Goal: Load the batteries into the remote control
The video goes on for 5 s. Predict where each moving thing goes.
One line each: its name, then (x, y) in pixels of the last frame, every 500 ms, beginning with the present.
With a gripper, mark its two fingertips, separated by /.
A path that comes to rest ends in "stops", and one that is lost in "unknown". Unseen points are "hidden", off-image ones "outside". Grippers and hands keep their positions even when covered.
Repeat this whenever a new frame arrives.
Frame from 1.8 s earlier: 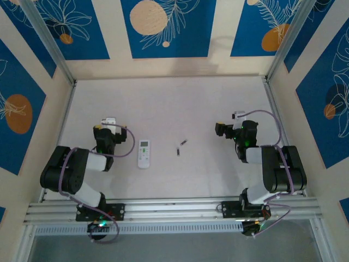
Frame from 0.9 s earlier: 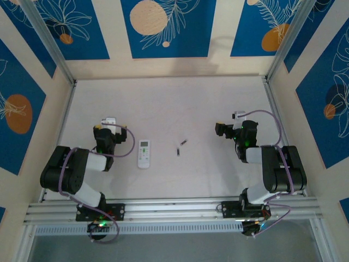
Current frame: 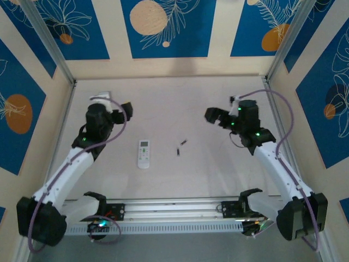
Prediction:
white remote control: (144, 154) (144, 154) (144, 154) (147, 152) (162, 126) (176, 96) (177, 91) (173, 95) (169, 99) (168, 98) (167, 94)
robot's left gripper: (107, 106)/(127, 104) (130, 138)/(147, 138) (138, 146)/(152, 146) (141, 146)/(150, 146) (162, 105)/(168, 105) (178, 83)/(178, 82) (179, 76)/(177, 76) (159, 80)/(168, 80) (166, 91)/(171, 90) (169, 90)/(170, 90) (166, 84)/(167, 84)
robot's right gripper: (208, 112)/(224, 116) (187, 128)/(204, 128) (188, 128)/(206, 129) (189, 126)/(207, 127) (188, 113)/(201, 115) (179, 111)/(182, 107) (176, 110)/(176, 107) (174, 109)/(181, 105) (168, 119)/(177, 112) (172, 113)/(187, 106) (181, 103)/(187, 108)

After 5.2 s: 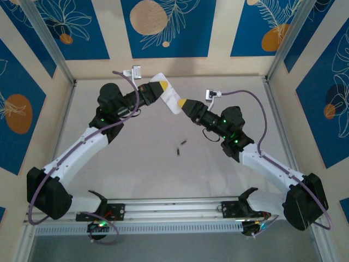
white remote control: (166, 93) (165, 92) (162, 91) (149, 80) (149, 88) (151, 111) (152, 118) (154, 115) (155, 114) (159, 114) (161, 132)
white battery cover: (174, 104) (173, 103) (172, 101) (178, 117) (181, 122) hidden hidden (211, 146) (211, 146) (211, 146) hidden
robot's left gripper: (166, 84)/(167, 84) (165, 83)/(166, 83) (160, 81)/(161, 80) (147, 71)/(147, 71) (145, 77)/(146, 77) (149, 102)/(150, 102) (150, 110)/(151, 110) (154, 107)/(155, 107) (155, 105)/(156, 105) (149, 107)/(155, 104) (107, 108)/(127, 105)
robot's right gripper: (179, 102)/(182, 105) (174, 102)/(175, 104) (171, 100)/(172, 101) (174, 108)/(174, 109) (190, 111)/(191, 111) (213, 131)/(215, 132) (206, 137)/(211, 137) (175, 120)/(190, 115) (153, 123)/(166, 115) (154, 122)/(164, 117) (157, 139)/(167, 137)

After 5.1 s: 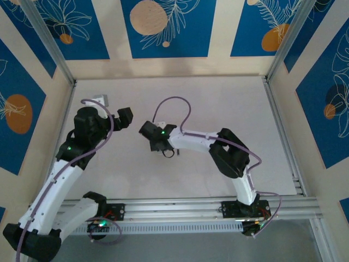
white remote control: (160, 138) (159, 143) (159, 146) stops
robot's left gripper: (108, 112)/(128, 109) (114, 116)/(133, 113) (120, 121)/(137, 116) (135, 123)/(149, 119) (135, 125)/(150, 122) (135, 126)/(150, 123) (124, 119)/(142, 118) (110, 119)/(130, 118) (105, 120)/(127, 119) stops
robot's right gripper: (156, 144)/(166, 142) (155, 149)/(165, 147) (156, 145)/(169, 143) (179, 140)/(185, 140) (176, 146)/(181, 147) (178, 147)/(179, 147) (174, 143)/(175, 144) (172, 154)/(172, 154) (167, 148)/(167, 148) stops

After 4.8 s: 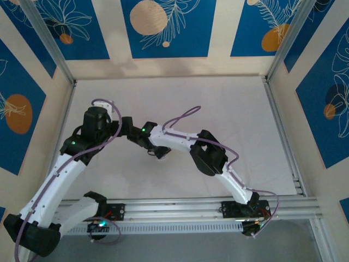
robot's left gripper: (107, 120)/(128, 119) (106, 120)/(128, 119) (110, 120)/(131, 123) (118, 120)/(137, 129) (120, 122)/(138, 135) (119, 122)/(137, 134) (119, 122)/(137, 134) (119, 122)/(137, 134) (119, 122)/(137, 134) (116, 119)/(136, 121) (123, 127)/(141, 121)
robot's right gripper: (165, 147)/(165, 148) (164, 147)/(167, 150) (169, 132)/(174, 134) (165, 146)/(166, 140) (163, 152)/(161, 146) (164, 154)/(161, 148) (165, 156)/(162, 150) (166, 155)/(164, 150) (165, 153)/(164, 151) (166, 156)/(166, 155) (167, 155)/(167, 154)

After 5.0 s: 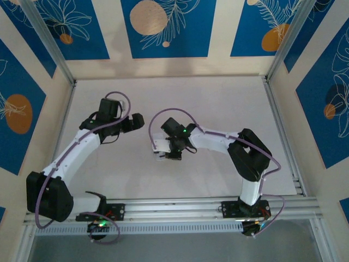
robot's left gripper: (123, 127)/(141, 122) (124, 128)/(141, 122) (125, 128)/(142, 122) (125, 129)/(142, 123) (125, 128)/(142, 123) (125, 129)/(141, 123) (126, 129)/(143, 124) (151, 128)/(165, 125) (151, 136)/(165, 135) stops
robot's right gripper: (167, 155)/(167, 154) (163, 153)/(163, 152) (164, 152)/(164, 152) (164, 153)/(164, 152) (164, 154)/(164, 151) (164, 154)/(164, 150) (163, 146)/(163, 141) (180, 133)/(186, 132) (188, 137)/(195, 137) (182, 142)/(187, 143) (168, 149)/(172, 150)

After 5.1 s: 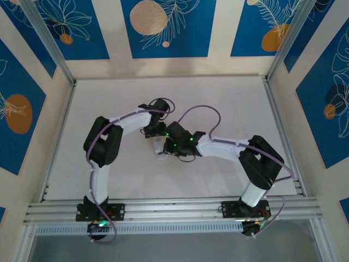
robot's left gripper: (153, 136)/(163, 135) (153, 136)/(163, 135) (153, 136)/(163, 135) (153, 136)/(163, 135) (153, 136)/(163, 135) (153, 136)/(163, 135) (153, 136)/(163, 135) (153, 136)/(163, 135) (153, 136)/(163, 135) (152, 136)/(167, 134) (148, 117)/(167, 116)
robot's right gripper: (167, 149)/(170, 149) (165, 149)/(167, 150) (165, 151)/(167, 151) (163, 151)/(164, 151) (162, 150)/(165, 150) (163, 149)/(167, 149) (164, 151)/(167, 151) (164, 151)/(166, 151) (164, 150)/(165, 150) (170, 139)/(176, 140) (191, 135)/(196, 138)

